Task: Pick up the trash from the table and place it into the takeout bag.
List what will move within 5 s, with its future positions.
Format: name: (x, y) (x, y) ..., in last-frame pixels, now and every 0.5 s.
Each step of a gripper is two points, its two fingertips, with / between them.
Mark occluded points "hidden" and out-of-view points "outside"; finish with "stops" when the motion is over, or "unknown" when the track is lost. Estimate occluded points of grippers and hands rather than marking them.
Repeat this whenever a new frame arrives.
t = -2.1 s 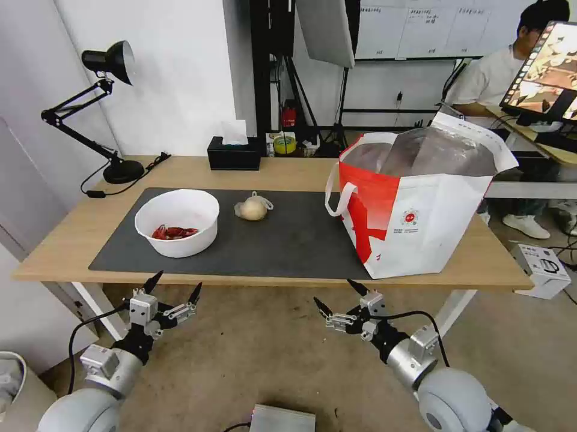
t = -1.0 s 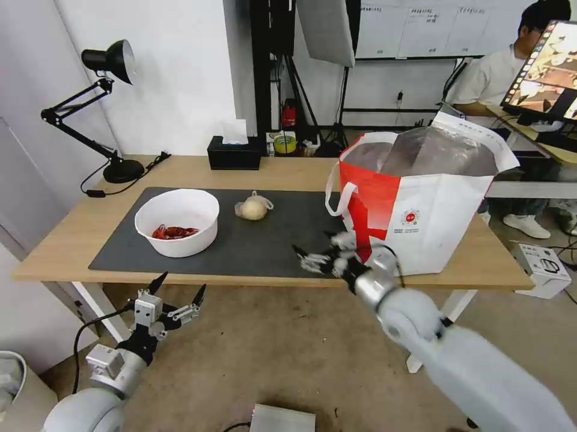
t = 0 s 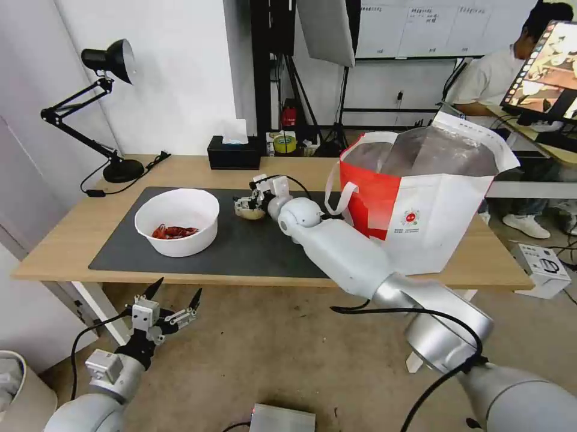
plastic-wrapped beige bun: (253, 208) (250, 208) (248, 209) (252, 206) (260, 194) (279, 143) (321, 98) (374, 114) (405, 123) hidden hidden
robot's left gripper: (161, 280)/(201, 290) (162, 280)/(202, 290) (163, 280)/(203, 290) (162, 279)/(203, 290) (163, 279)/(204, 290) (159, 287)/(201, 297) (149, 292)/(194, 300) (157, 291)/(200, 300) (159, 291)/(202, 300) (159, 290)/(202, 300) (155, 288)/(200, 297)
robot's right gripper: (263, 189)/(235, 199) (262, 199)/(236, 210) (259, 206)/(236, 215) (253, 207)/(245, 210) (258, 199)/(256, 200) (281, 142)/(278, 143) (334, 100)/(330, 101) (393, 124)/(389, 124) (408, 135)/(391, 137) (425, 133)/(380, 139) (387, 130)/(342, 141)

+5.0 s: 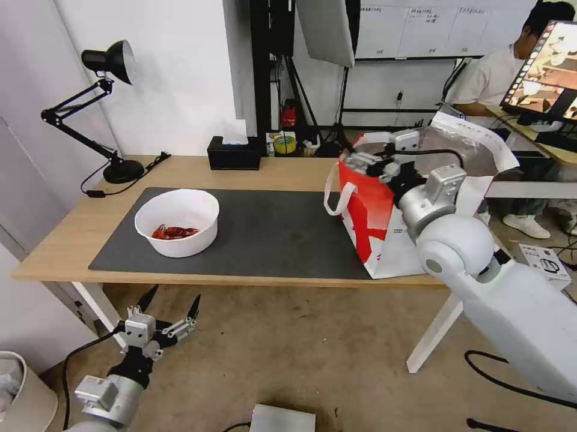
robot's left gripper: (155, 288)/(200, 297) (144, 278)/(189, 287) (147, 277)/(191, 286) (145, 276)/(190, 285) (108, 212)/(155, 217) (109, 212)/(148, 209) (130, 224)/(165, 218) (122, 228)/(159, 221) (122, 231)/(159, 224) (133, 231)/(157, 226) (145, 230)/(149, 229)
robot's right gripper: (387, 130)/(342, 141) (341, 214)/(305, 234) (362, 274)/(324, 291) (366, 281)/(328, 296) stops

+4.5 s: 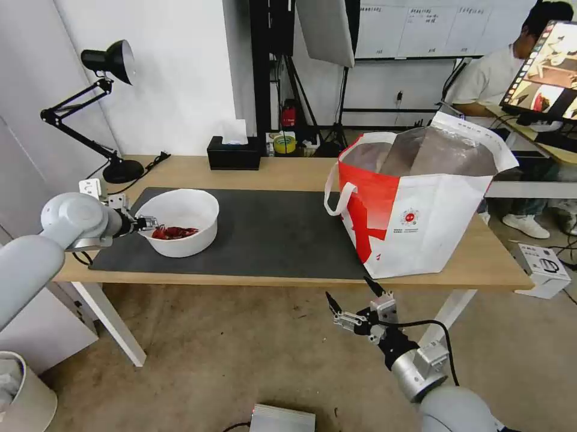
white bowl with crayfish shells: (177, 222) (184, 222) (192, 221) (248, 186) (316, 142) (383, 97) (390, 111) (396, 124) (400, 138) (400, 156) (384, 189)
robot's left gripper: (133, 231)/(157, 226) (145, 230)/(149, 229) (158, 221)/(158, 221) (196, 165)/(196, 165) (272, 105)/(272, 105) (330, 89)/(330, 89) (342, 109)/(342, 109) (351, 110)/(352, 110) (356, 125)/(356, 125) (357, 144)/(357, 144) (352, 138)/(374, 142)

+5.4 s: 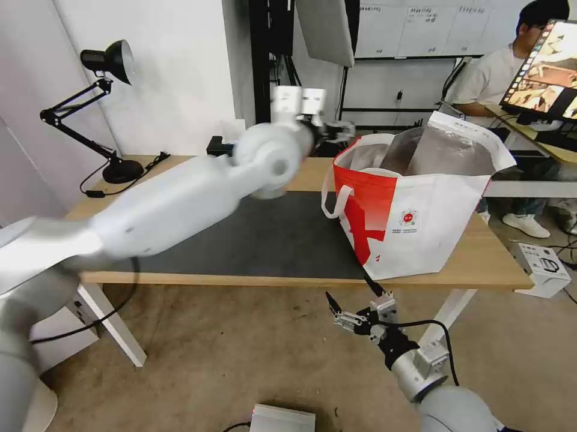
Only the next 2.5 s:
robot's left gripper: (303, 117)/(344, 121) (159, 172)/(198, 176) (144, 203)/(184, 205) (127, 248)/(168, 248) (121, 267)/(162, 266) (118, 269)/(160, 267)

